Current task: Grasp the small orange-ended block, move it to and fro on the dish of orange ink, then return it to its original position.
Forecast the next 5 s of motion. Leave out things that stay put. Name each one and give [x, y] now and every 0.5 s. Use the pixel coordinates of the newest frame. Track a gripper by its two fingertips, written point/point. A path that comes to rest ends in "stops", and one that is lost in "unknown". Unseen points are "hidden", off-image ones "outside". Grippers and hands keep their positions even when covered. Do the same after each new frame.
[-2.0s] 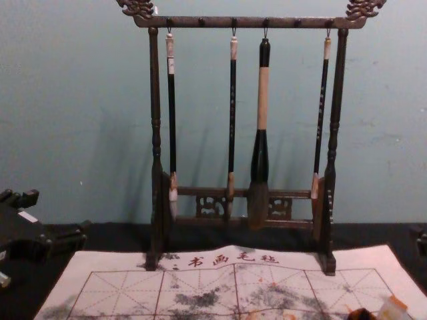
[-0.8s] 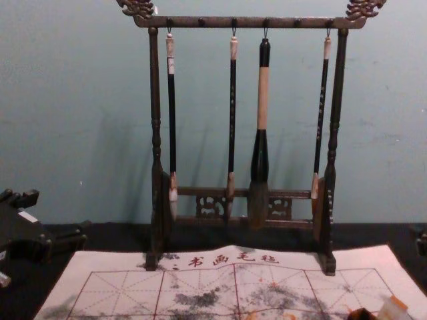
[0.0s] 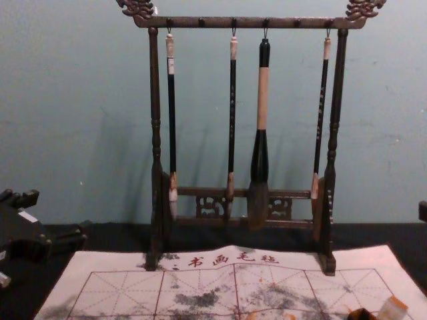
robot's right gripper: [425, 207]/outside [409, 256]/outside [391, 297]/outside [384, 309]/[425, 285] [379, 315]/[420, 293] [376, 319]/[416, 296] [376, 318]/[416, 296] [378, 316]/[413, 297] [389, 310]/[404, 302] [396, 308]/[402, 305] [396, 308]/[402, 305]

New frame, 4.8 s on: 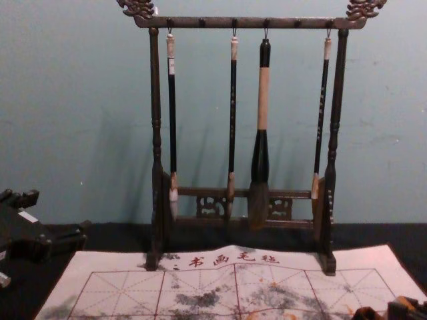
orange-ended ink block: [392, 317] [391, 313] [388, 293] [390, 248] [351, 228] [297, 253] [272, 292] [261, 314] [253, 318] [256, 316] [264, 313]
robot's right gripper: [397, 308]/[402, 305] [396, 301]/[401, 298] [400, 274]/[405, 272] [414, 217]/[419, 215] [363, 205]/[367, 201] [296, 230]/[301, 226] [273, 284]/[277, 277] [258, 311]/[261, 304] [249, 319]/[252, 311] [249, 311]/[252, 304] [267, 301]/[270, 295]

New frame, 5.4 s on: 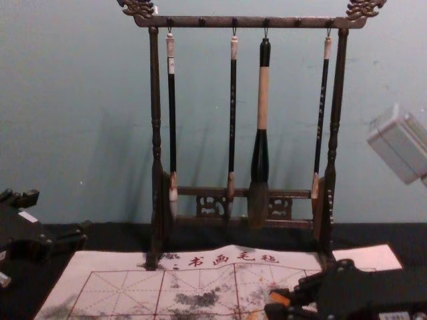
orange-ended ink block: [272, 315] [263, 314] [254, 313] [261, 311] [264, 312] [257, 318] [255, 314] [261, 313] [270, 317] [261, 319] [250, 318]
robot's right gripper: [271, 309]/[274, 302] [258, 316]/[260, 309] [248, 310]/[251, 302] [262, 298]/[265, 291] [272, 309]/[275, 302] [257, 318]/[260, 310] [249, 307]/[252, 300] [261, 303]/[264, 296] [273, 311]/[276, 304] [256, 318]/[258, 310] [245, 316]/[247, 308]

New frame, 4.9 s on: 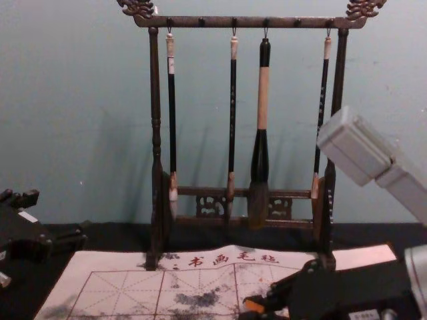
orange-ended ink block: [249, 319] [255, 316] [263, 307] [274, 289] [297, 267] [358, 242] [386, 269] [388, 285] [385, 295] [379, 303] [374, 311]
robot's right gripper: [246, 317]/[248, 309] [248, 305]/[251, 298] [263, 310]/[266, 302] [261, 299]/[264, 292] [297, 246]/[301, 240] [365, 225]/[369, 219] [389, 253]/[393, 247] [391, 267]/[395, 261] [389, 279]/[393, 273] [381, 287]/[384, 281] [373, 300]/[376, 294]

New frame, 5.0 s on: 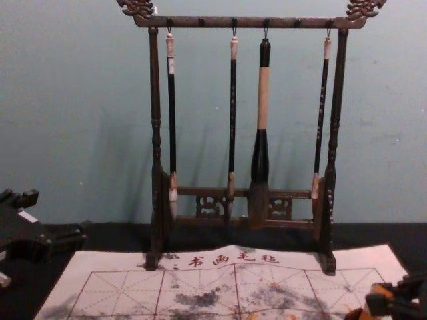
robot's right gripper: [373, 300]/[376, 294] [367, 311]/[370, 305] [367, 309]/[370, 303] [367, 309]/[370, 303] [363, 313]/[370, 300] outside/[374, 289] outside/[379, 284] [355, 261]/[389, 226] [418, 224]/outside outside outside

